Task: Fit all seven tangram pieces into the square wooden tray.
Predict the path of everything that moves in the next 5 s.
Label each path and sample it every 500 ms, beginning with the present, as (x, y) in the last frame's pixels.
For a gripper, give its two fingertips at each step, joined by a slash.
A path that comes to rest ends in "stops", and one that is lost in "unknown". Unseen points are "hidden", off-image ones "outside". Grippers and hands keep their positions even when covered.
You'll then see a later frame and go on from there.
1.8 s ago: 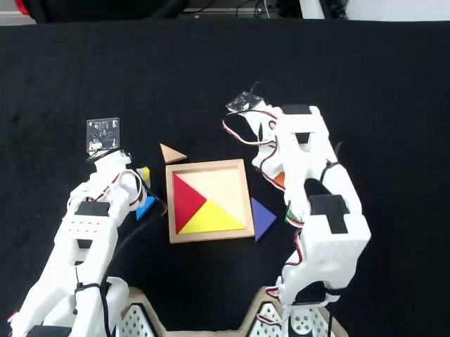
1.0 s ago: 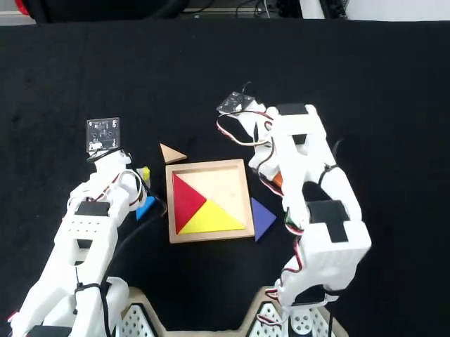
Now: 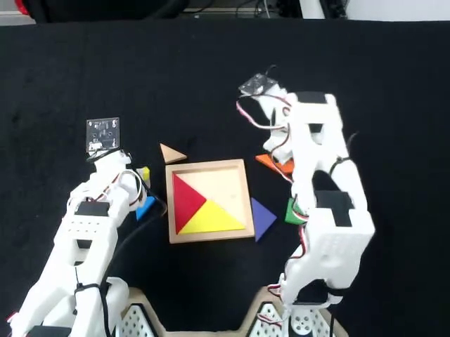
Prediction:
orange parallelogram: (277, 164) (277, 165) (277, 165) (275, 165) (274, 164) (268, 163) (244, 179) (230, 191) (232, 199) (234, 204) (235, 205)
right gripper: (280, 157)/(293, 145) (273, 167)/(286, 154) (271, 171)/(284, 156) (271, 167)/(285, 153) (269, 172)/(282, 157) (263, 170)/(277, 156) (237, 182)/(255, 175) (221, 192)/(241, 190) (222, 200)/(242, 197) (222, 196)/(244, 193) (221, 193)/(240, 187)

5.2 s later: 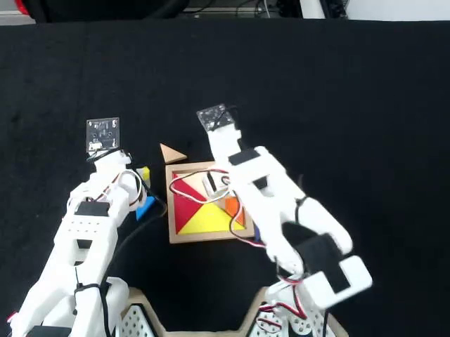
right gripper: (219, 194)/(238, 187) (224, 207)/(241, 199) (249, 186)/(268, 182) (275, 184)/(294, 184) (275, 196)/(294, 194) (270, 212)/(289, 206) (267, 211)/(286, 204) (265, 209)/(283, 201) (263, 217)/(279, 206) (262, 226)/(274, 212) (249, 228)/(257, 211)

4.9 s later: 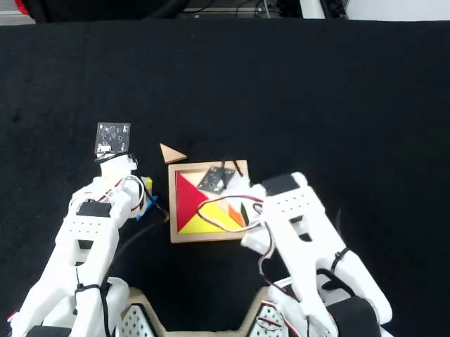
orange parallelogram: (238, 207) hidden (238, 207) (237, 206) (235, 201) (232, 193) (230, 194) (218, 207) (214, 210) stops
square wooden tray: (212, 201) (212, 201) (212, 201) (211, 202) (208, 200) (206, 196) (203, 196) (191, 203) stops
red triangle: (188, 201) (188, 201) (188, 201) (187, 202) (185, 203) (184, 201) (181, 201) (168, 204) stops
yellow triangle: (212, 221) (212, 221) (212, 221) (211, 221) (211, 219) (212, 213) (210, 214) (193, 223) (188, 225) stops
right gripper: (250, 227)/(258, 211) (245, 228)/(251, 211) (244, 230)/(250, 213) (247, 226)/(256, 209) (258, 216)/(269, 201) (259, 196)/(272, 180) (251, 192)/(265, 177) (245, 188)/(259, 173) (263, 211)/(277, 195) stops

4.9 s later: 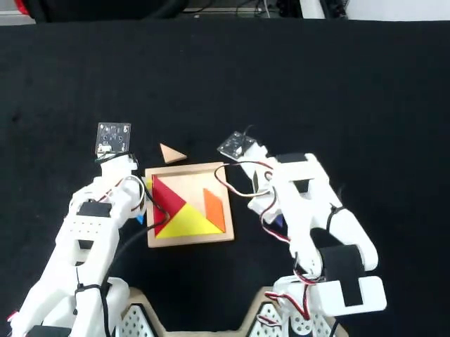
purple triangle: (271, 206) (271, 206) (270, 203) (259, 192) (240, 189) (221, 185) (210, 183) stops
right gripper: (263, 213)/(278, 197) (264, 212)/(279, 197) (263, 209)/(278, 194) (251, 199)/(267, 183) (232, 195)/(248, 179) (213, 191)/(229, 175) (202, 190)/(217, 174) (202, 190)/(218, 174) (201, 190)/(219, 173) (208, 185)/(224, 168) (203, 185)/(219, 169)

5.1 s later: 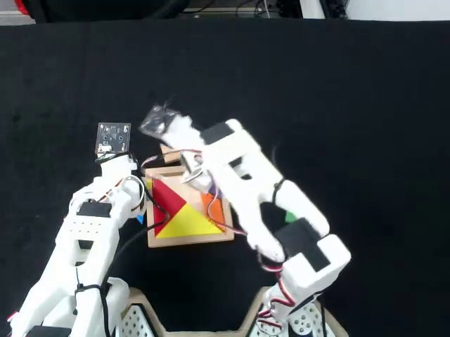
small tan triangle: (171, 154) (171, 154) (171, 154) (171, 154) (171, 154) (171, 155) (172, 155) (172, 155) (172, 155) (174, 155) (185, 155)
left gripper: (115, 185)/(122, 185) (115, 185)/(122, 185) (108, 183)/(115, 182) (113, 169)/(120, 167) (134, 153)/(141, 150) (144, 146)/(151, 143) (155, 146)/(162, 143) (161, 145)/(168, 143) (156, 147)/(163, 144) (152, 148)/(159, 145) (157, 146)/(164, 143)
right gripper: (202, 186)/(217, 170) (203, 192)/(218, 175) (213, 179)/(229, 166) (240, 170)/(259, 163) (252, 175)/(271, 168) (251, 175)/(270, 169) (247, 178)/(266, 171) (247, 178)/(266, 171) (247, 178)/(266, 171) (248, 177)/(267, 170) (251, 177)/(270, 170)

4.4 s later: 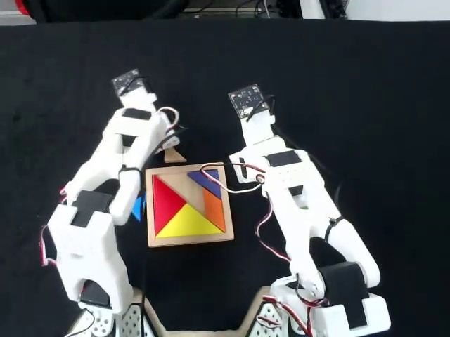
small tan triangle: (172, 155) (183, 155) (193, 156) (204, 156) (213, 154) (221, 154) (221, 154) (221, 154) hidden hidden hidden
left gripper: (151, 148)/(158, 145) (156, 146)/(163, 144) (161, 144)/(168, 142) (169, 143)/(176, 141) (192, 144)/(199, 144) (218, 144)/(225, 144) (152, 107)/(159, 106) (92, 158)/(99, 155) (93, 173)/(100, 169) (95, 173)/(102, 169) (97, 173)/(104, 169)
right gripper: (247, 178)/(266, 171) (251, 177)/(269, 170) (254, 176)/(273, 170) (257, 175)/(277, 169) (265, 175)/(285, 170) (278, 174)/(298, 171) (274, 169)/(293, 166) (220, 160)/(238, 152) (198, 161)/(215, 152) (202, 162)/(219, 154) (206, 164)/(224, 156)

